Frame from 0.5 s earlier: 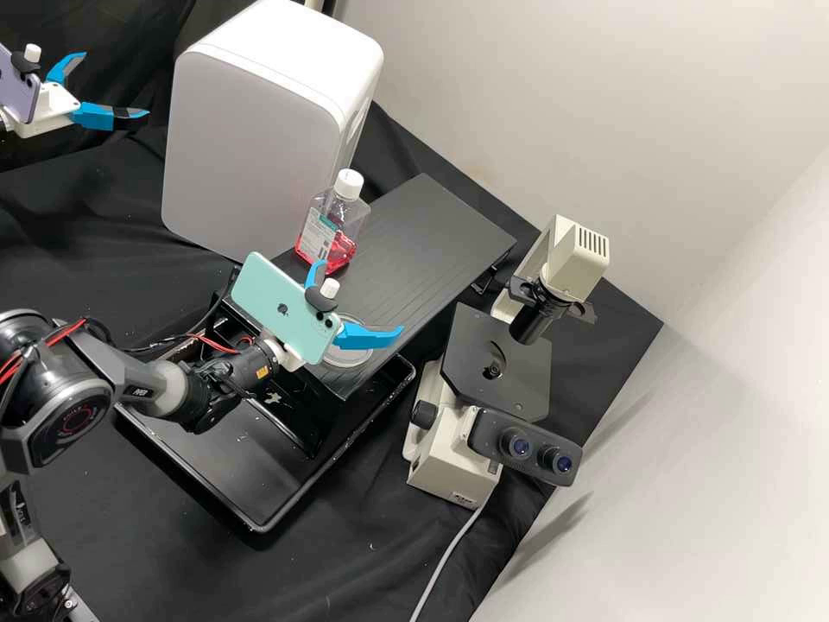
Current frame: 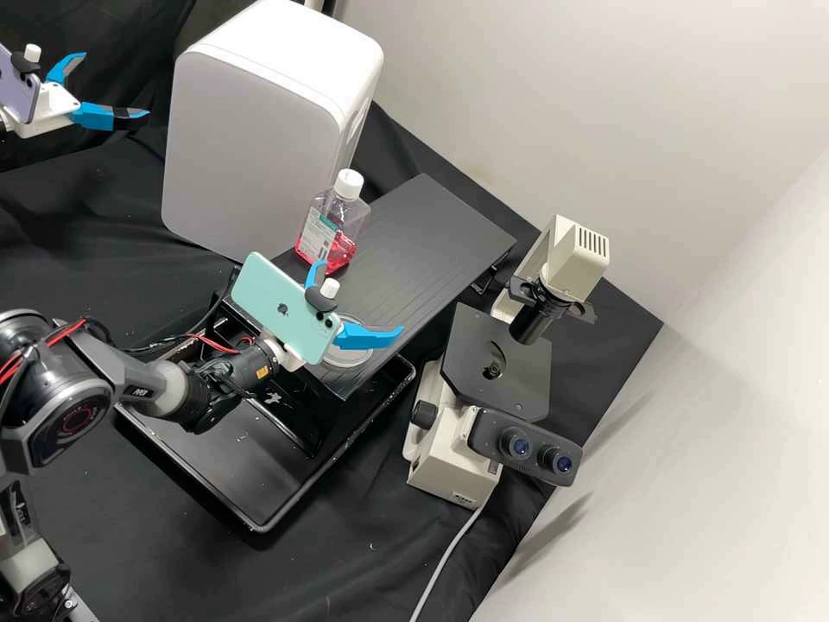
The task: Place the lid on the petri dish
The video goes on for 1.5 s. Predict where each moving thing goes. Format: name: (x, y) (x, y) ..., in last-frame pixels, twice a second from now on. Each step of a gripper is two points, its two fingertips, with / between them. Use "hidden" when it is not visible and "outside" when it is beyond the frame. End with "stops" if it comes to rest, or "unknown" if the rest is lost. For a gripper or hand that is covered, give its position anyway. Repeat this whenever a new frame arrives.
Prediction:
left gripper: (85, 53)/(149, 113) (109, 105)/(163, 160) (119, 166)/(150, 236) (123, 236)/(126, 317)

